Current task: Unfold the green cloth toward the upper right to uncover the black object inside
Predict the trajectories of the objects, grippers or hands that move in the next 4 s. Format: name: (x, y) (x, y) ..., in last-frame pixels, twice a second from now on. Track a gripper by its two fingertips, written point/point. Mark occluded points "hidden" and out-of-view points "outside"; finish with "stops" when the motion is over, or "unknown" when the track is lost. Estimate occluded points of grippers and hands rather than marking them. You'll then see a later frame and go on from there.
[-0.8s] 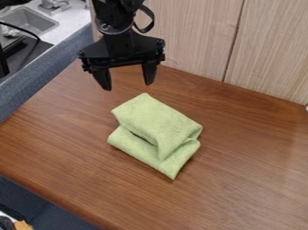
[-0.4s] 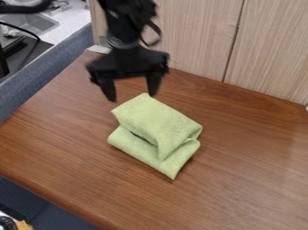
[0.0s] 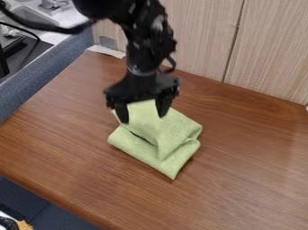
green cloth: (156, 135) (155, 137) (154, 140) (153, 139) (156, 133) (165, 125) (171, 123) stops
narrow black object: (141, 135) (140, 136) (139, 138) (141, 134) (145, 129) (150, 127) (154, 124) stops
black robot gripper: (125, 123)/(161, 117) (130, 128)/(154, 123) (135, 133)/(148, 130) (145, 119)/(154, 117) (169, 98)/(177, 97) (201, 90)/(209, 88) (211, 98)/(219, 96) (204, 100)/(226, 96) (197, 89)/(231, 83)

